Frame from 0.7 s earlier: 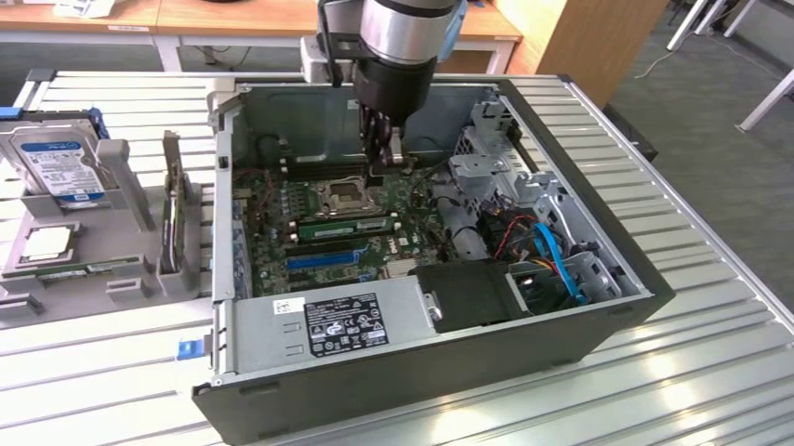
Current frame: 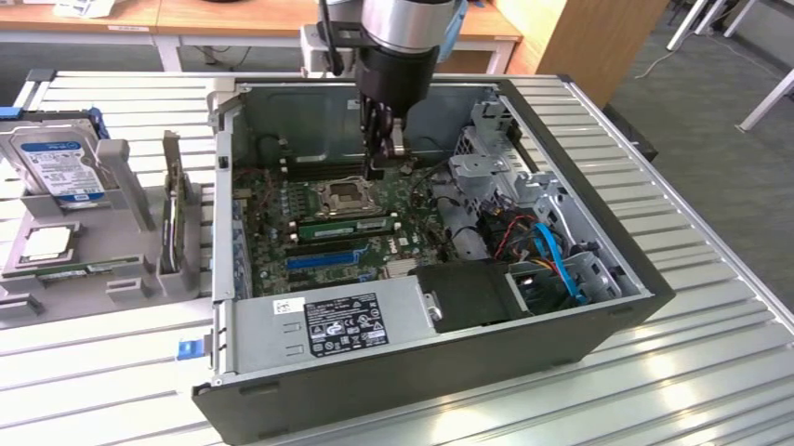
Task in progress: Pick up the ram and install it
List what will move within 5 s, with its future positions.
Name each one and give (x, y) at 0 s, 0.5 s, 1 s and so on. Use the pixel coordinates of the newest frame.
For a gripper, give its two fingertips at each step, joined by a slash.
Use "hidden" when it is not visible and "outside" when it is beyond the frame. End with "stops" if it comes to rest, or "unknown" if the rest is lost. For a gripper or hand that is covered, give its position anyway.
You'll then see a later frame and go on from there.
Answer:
robot gripper: (375, 180)/(372, 168) (375, 173)/(374, 162) (377, 167)/(375, 156) (379, 161)/(376, 150) (379, 156)/(377, 145) (380, 151)/(378, 140) stops

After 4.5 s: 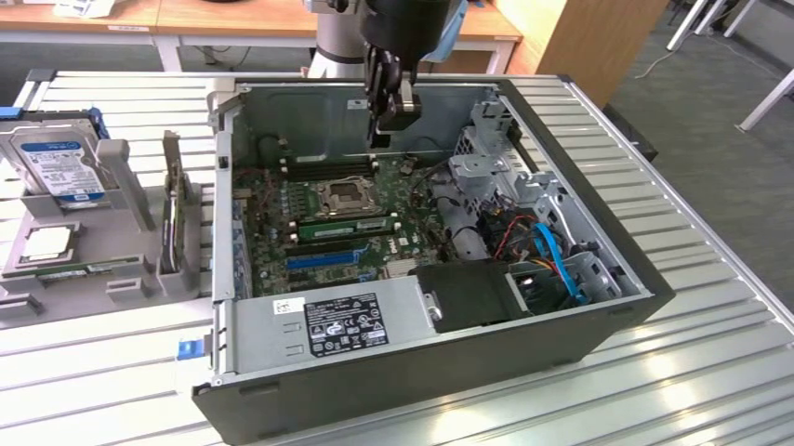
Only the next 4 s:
robot gripper: (381, 147)/(378, 136) (381, 147)/(379, 136) (382, 146)/(379, 135) (382, 146)/(379, 134) (382, 145)/(380, 134) (387, 145)/(385, 134) (392, 145)/(389, 134) (397, 145)/(394, 134) (401, 145)/(398, 134)

